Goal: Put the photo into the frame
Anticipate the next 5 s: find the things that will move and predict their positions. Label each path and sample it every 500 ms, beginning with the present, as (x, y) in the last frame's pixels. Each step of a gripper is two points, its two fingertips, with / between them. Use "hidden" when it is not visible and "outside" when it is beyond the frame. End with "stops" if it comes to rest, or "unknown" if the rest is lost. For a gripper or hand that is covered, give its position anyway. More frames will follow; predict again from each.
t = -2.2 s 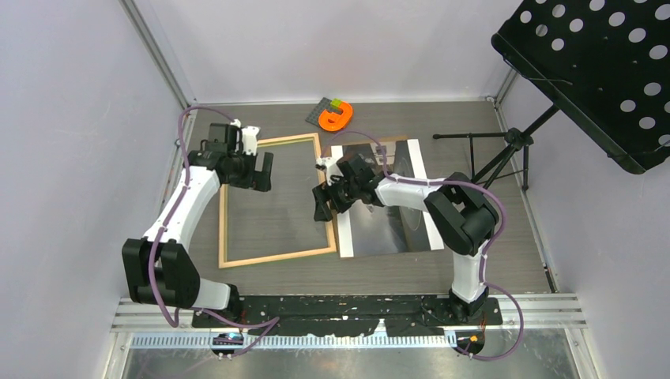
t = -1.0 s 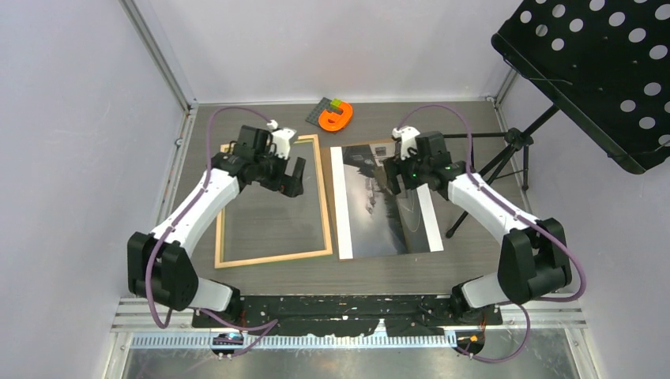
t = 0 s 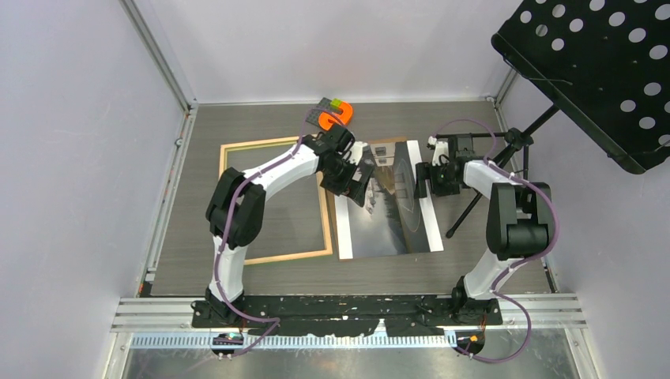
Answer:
robot's left gripper: (341, 195)/(363, 204) (337, 203)/(360, 211) (337, 207)/(361, 215) (338, 208)/(361, 216) stops
robot's right gripper: (416, 197)/(436, 195) (413, 195)/(433, 193) (411, 194)/(430, 192) (412, 191)/(429, 191) (413, 191)/(428, 191) (412, 192)/(425, 193) (410, 191)/(421, 193) (409, 191)/(419, 194) (413, 190)/(424, 192) (411, 188)/(422, 190) (406, 185)/(415, 189)

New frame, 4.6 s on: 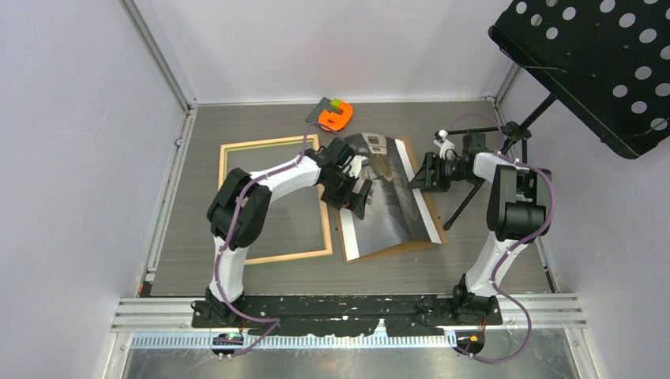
photo print with white borders: (382, 191) (381, 190) (381, 189) (383, 189) (387, 189) (388, 192) (388, 191) (393, 178) (399, 163) (394, 149) (387, 133)
robot's left gripper: (341, 210)/(364, 218) (342, 210)/(365, 218) (343, 210)/(365, 218) (343, 210)/(365, 218) (343, 210)/(365, 218) (343, 210)/(365, 218) (343, 210)/(365, 218) (342, 209)/(364, 217) (324, 179)/(347, 183) (331, 165)/(348, 162) (346, 165)/(356, 156)
robot's right gripper: (409, 186)/(420, 189) (405, 185)/(413, 189) (405, 181)/(412, 186) (405, 179)/(411, 184) (406, 176)/(411, 182) (406, 178)/(412, 184) (409, 178)/(413, 181) (412, 176)/(412, 176) (414, 157)/(414, 157) (408, 138)/(409, 138) (403, 127)/(403, 127)

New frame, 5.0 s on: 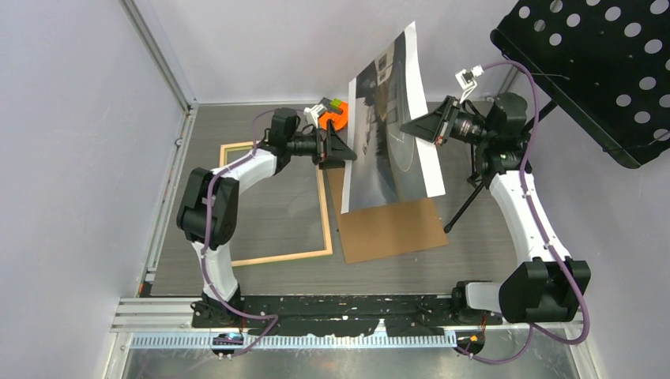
photo print with white borders: (387, 133) (385, 143) (387, 134) (383, 138) (379, 142) (374, 145) (370, 147) (367, 150) (363, 153) (356, 175) (349, 198)
robot's left gripper: (346, 165)/(356, 156) (356, 157)/(358, 144) (356, 154)/(357, 144) (351, 151)/(351, 143) (347, 154)/(348, 147) (342, 154)/(343, 149) (340, 155)/(341, 154) (333, 155)/(333, 155) (326, 157)/(326, 157) (322, 163)/(323, 163) (329, 180)/(329, 180)
robot's right gripper: (403, 127)/(403, 127) (402, 135)/(402, 135) (403, 140)/(403, 140) (406, 147)/(406, 147) (410, 148)/(410, 148) (411, 149)/(412, 149) (413, 147)/(413, 147) (411, 151)/(413, 151) (395, 156)/(406, 155) (394, 156)/(413, 158) (370, 152)/(388, 155)

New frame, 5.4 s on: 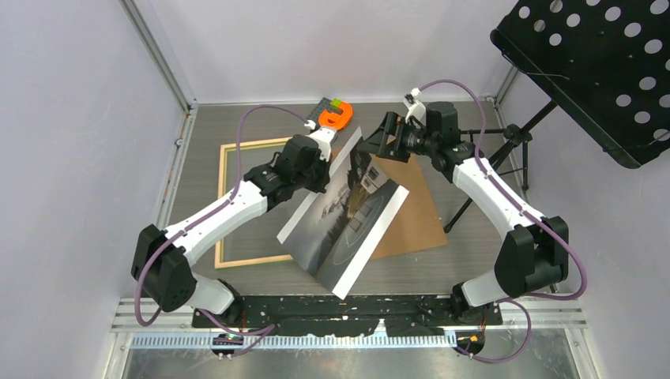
photo print with white borders: (343, 214) (321, 192) (291, 171) (296, 172) (307, 178) (314, 184) (316, 187) (317, 189) (324, 189) (335, 189) (323, 189)
robot's left gripper: (328, 178)/(328, 178) (312, 157)/(312, 158) (285, 135)/(285, 135) (291, 128)/(292, 128) (324, 162)/(324, 162) (340, 172)/(340, 172) (348, 180)/(348, 180) (354, 183)/(354, 184) (355, 185)/(357, 186) (355, 180)/(373, 207) (329, 149)/(354, 174)
robot's right gripper: (359, 147)/(376, 153) (360, 136)/(378, 143) (362, 135)/(380, 143) (362, 129)/(379, 138) (363, 134)/(376, 148) (360, 144)/(373, 158) (355, 159)/(369, 174) (356, 166)/(363, 174) (360, 169)/(362, 171) (368, 165)/(368, 165) (366, 165)/(367, 165)

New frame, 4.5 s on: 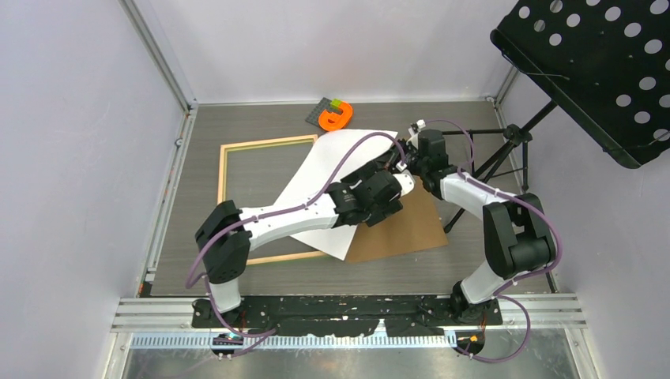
photo print with white borders: (336, 189) (324, 189) (311, 189) (301, 191) (291, 194) (283, 196) (276, 197) stops
robot's left gripper: (355, 180)/(373, 207) (332, 151)/(357, 177) (306, 137)/(334, 160) (303, 137)/(331, 160) (300, 137)/(329, 159) (299, 139)/(327, 162) (299, 139)/(326, 163) stops
robot's right gripper: (368, 165)/(368, 165) (367, 165)/(367, 165) (348, 164)/(348, 164) (337, 166)/(337, 166) (322, 164)/(322, 164) (311, 168)/(311, 168) (302, 170)/(303, 170) (300, 169)/(300, 169) (298, 169)/(304, 170) (295, 169)/(310, 170) (296, 170)/(314, 168)

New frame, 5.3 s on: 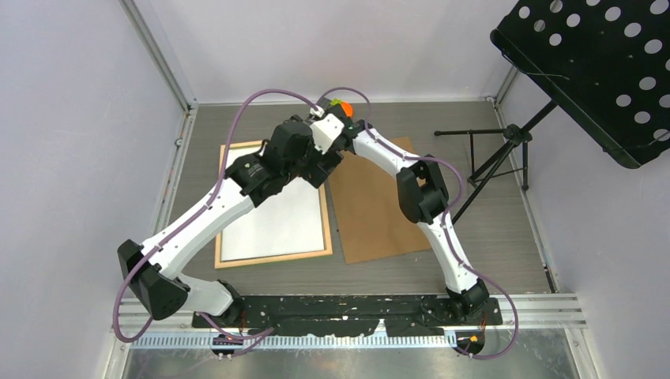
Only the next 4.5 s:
robot's left gripper: (297, 143)/(324, 166) (291, 145)/(319, 168) (285, 151)/(315, 169) (298, 163)/(327, 178) (325, 177)/(351, 188) (339, 193)/(365, 199) (336, 206)/(362, 210) (331, 206)/(357, 211) stops
robot's right gripper: (299, 169)/(318, 168) (309, 169)/(329, 165) (343, 171)/(366, 161) (390, 171)/(416, 161) (412, 179)/(439, 172) (414, 183)/(440, 177) (414, 182)/(440, 177) (415, 181)/(441, 177) (415, 182)/(441, 178) (414, 188)/(438, 184)

